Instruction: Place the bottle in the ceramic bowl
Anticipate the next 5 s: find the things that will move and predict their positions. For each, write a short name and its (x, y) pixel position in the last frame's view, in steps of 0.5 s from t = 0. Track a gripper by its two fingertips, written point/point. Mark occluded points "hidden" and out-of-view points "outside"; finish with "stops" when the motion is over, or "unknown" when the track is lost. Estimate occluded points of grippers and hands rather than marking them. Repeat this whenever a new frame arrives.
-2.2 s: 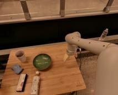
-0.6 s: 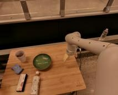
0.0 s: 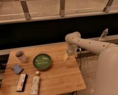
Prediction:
robot's right gripper: (64, 62)/(74, 57) (59, 61)/(68, 55) (50, 61)/(59, 55) (50, 61)/(59, 55) (50, 70)/(59, 62) (45, 79)/(54, 71) (40, 81)/(49, 72) (35, 81)/(45, 71) (35, 81)/(44, 71) (30, 88)/(39, 77) (28, 89)/(38, 79)

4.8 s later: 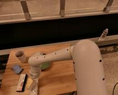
white-capped plastic bottle: (35, 84) (34, 85) (34, 86) (35, 87) (36, 86) (36, 86) (37, 85) (41, 78) (47, 66) (45, 57) (43, 57)
robot's right gripper: (28, 89)/(38, 79) (28, 90)/(37, 80) (31, 87)/(35, 83) (33, 85)/(33, 85) (34, 84)/(35, 83) (35, 84)/(36, 83) (36, 84)/(36, 83) (40, 76)/(41, 76) (46, 64)/(47, 64) (44, 55)/(45, 55) (40, 56)/(42, 54)

